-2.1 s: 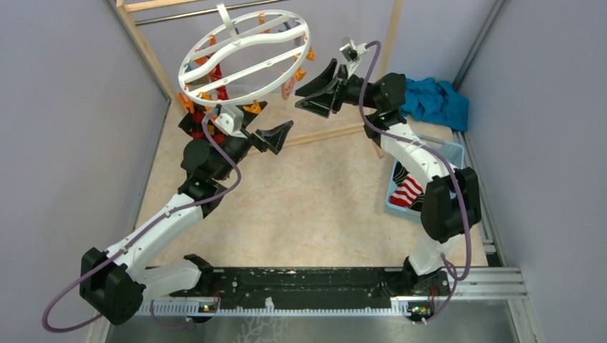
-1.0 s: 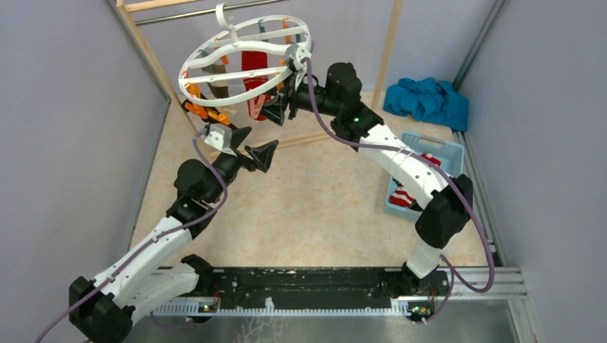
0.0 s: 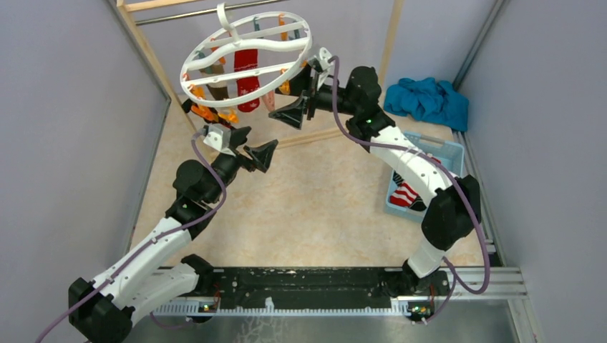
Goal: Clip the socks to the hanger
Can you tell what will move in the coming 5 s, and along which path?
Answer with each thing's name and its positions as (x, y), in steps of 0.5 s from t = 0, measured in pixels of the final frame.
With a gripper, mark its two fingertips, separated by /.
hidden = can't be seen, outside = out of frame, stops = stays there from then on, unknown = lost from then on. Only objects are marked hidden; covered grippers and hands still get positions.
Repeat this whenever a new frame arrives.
white round clip hanger: (246, 59) (247, 58) (247, 57) (247, 57) (245, 58) (246, 58) (248, 59) (261, 56) (275, 56) (283, 55) (283, 55)
robot's left gripper: (252, 128)/(277, 140) (253, 128)/(278, 141) (255, 129)/(279, 142) (255, 129)/(279, 142) (257, 129)/(281, 143) (257, 106)/(281, 120) (243, 93)/(271, 105) (253, 87)/(282, 99) (261, 80)/(289, 95) (253, 95)/(282, 110) (250, 96)/(279, 110)
robot's right gripper: (269, 113)/(274, 91) (275, 108)/(275, 85) (273, 104)/(271, 82) (272, 97)/(271, 91) (273, 103)/(273, 98) (269, 109)/(271, 104) (277, 105)/(281, 99) (285, 118)/(296, 103) (293, 120)/(307, 106) (298, 121)/(315, 106) (300, 119)/(317, 101)

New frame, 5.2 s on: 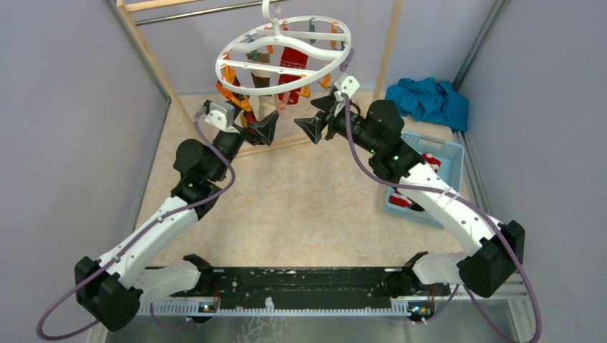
robot's left gripper: (250, 95)/(279, 109) (248, 96)/(278, 110) (248, 96)/(277, 110) (260, 105)/(284, 126) (273, 105)/(292, 131) (285, 105)/(298, 133) (290, 98)/(303, 127) (292, 89)/(306, 118) (295, 89)/(308, 115) (300, 85)/(308, 104) (305, 87)/(312, 102)
robot's right gripper: (295, 118)/(310, 101) (293, 104)/(307, 86) (297, 98)/(301, 93) (298, 101)/(301, 95) (303, 89)/(305, 84) (301, 107)/(302, 101) (304, 109)/(304, 104) stops

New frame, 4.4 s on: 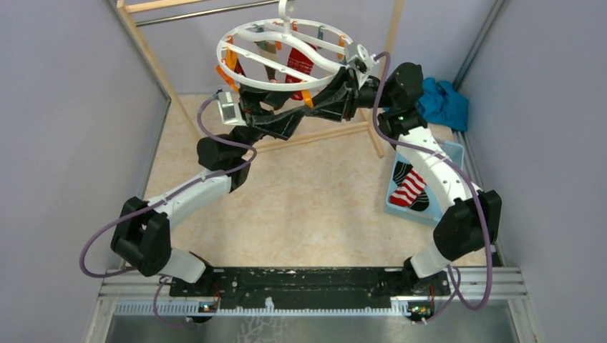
white round clip hanger: (285, 55) (285, 55) (272, 62) (268, 59) (263, 58) (259, 58) stops
red and white striped sock: (414, 183) (414, 183) (414, 183) (414, 183) (414, 183) (414, 183) (414, 183) (414, 171) (415, 154) (398, 153) (360, 165)
robot's left gripper: (298, 85)/(308, 105) (305, 88)/(312, 104) (310, 94)/(310, 95) (309, 91)/(309, 91) (307, 93)/(307, 93) (305, 97)/(305, 97) stops
robot's right gripper: (305, 112)/(304, 107) (305, 112)/(304, 107) (305, 113)/(304, 108) (307, 121)/(305, 101) (328, 124)/(339, 110) (398, 136)/(420, 147) (409, 160)/(427, 173) (414, 177)/(417, 179) (422, 154)/(422, 154) (409, 136)/(409, 136) (332, 152)/(342, 146)

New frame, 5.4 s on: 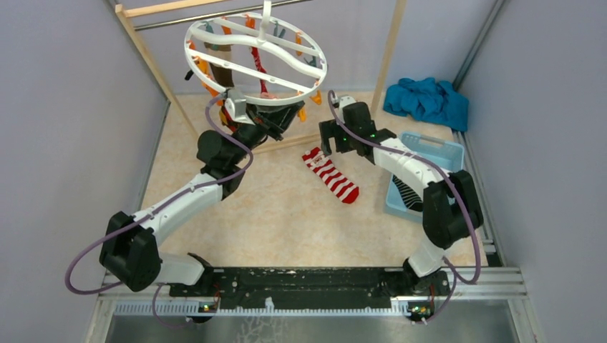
red and white striped sock: (330, 175) (329, 175) (328, 175) (334, 179) (337, 181) (338, 182) (342, 187) (335, 182) (328, 162) (304, 147) (309, 136)
robot's right gripper: (322, 148)/(345, 141) (320, 175)/(331, 175) (327, 174)/(327, 173) (327, 172)/(335, 165) (300, 167)/(312, 158) (303, 177)/(312, 170) (317, 180)/(318, 179) (328, 160)/(329, 160) (325, 145)/(326, 144) (300, 134)/(301, 133) (310, 124)/(310, 123)

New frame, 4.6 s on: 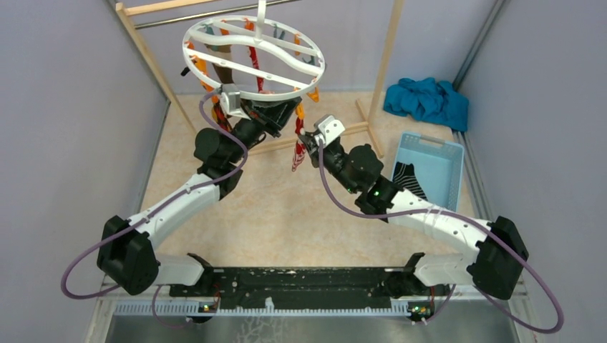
white round clip hanger: (253, 57) (253, 57) (253, 56) (252, 56) (252, 56) (256, 55) (259, 54) (257, 51) (257, 50) (263, 52) (270, 55)
red and white striped sock: (299, 145) (312, 134) (303, 137) (302, 137) (293, 139) (295, 137) (295, 135) (293, 134) (288, 134) (293, 138) (299, 136)
robot's left gripper: (300, 97)/(300, 97) (298, 95)/(298, 95) (298, 94)/(298, 94) (298, 94)/(298, 94) (298, 94)/(298, 94) (297, 94)/(299, 96) (295, 92)/(305, 102) (286, 88)/(303, 102) (295, 104)/(310, 116) (300, 124)/(312, 138) (292, 133)/(305, 150)
robot's right gripper: (300, 131)/(301, 131) (309, 124)/(309, 124) (299, 123)/(299, 123) (297, 124)/(298, 124) (292, 120)/(293, 119) (293, 119)/(294, 119) (294, 116)/(295, 115) (284, 121)/(313, 105) (326, 111)/(356, 101) (326, 118)/(352, 109) (316, 124)/(336, 115)

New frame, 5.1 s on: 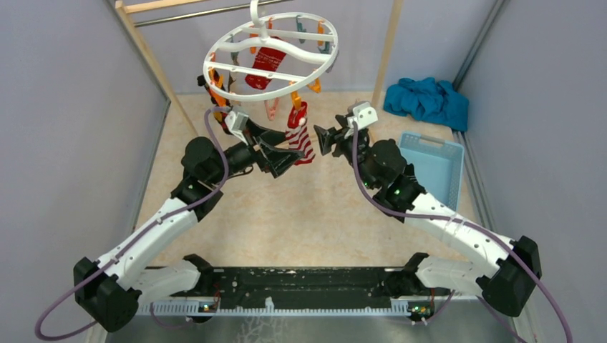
red and white striped sock: (300, 135) (297, 130) (277, 136) (269, 130) (265, 120) (252, 122) (249, 125) (245, 134) (239, 135) (231, 128) (232, 127)
robot's left gripper: (290, 135)/(303, 151) (279, 132)/(290, 156) (267, 113)/(281, 139) (265, 104)/(277, 132) (325, 103)/(339, 133) (324, 105)/(347, 129) (304, 98)/(331, 118) (270, 94)/(300, 110) stops
robot's right gripper: (316, 123)/(336, 115) (321, 84)/(336, 79) (267, 111)/(279, 103) (306, 123)/(319, 117) (343, 109)/(361, 105) (352, 111)/(370, 109) (336, 101)/(355, 94) (323, 100)/(343, 86) (313, 107)/(326, 90) (307, 98)/(316, 84) (302, 95)/(311, 82)

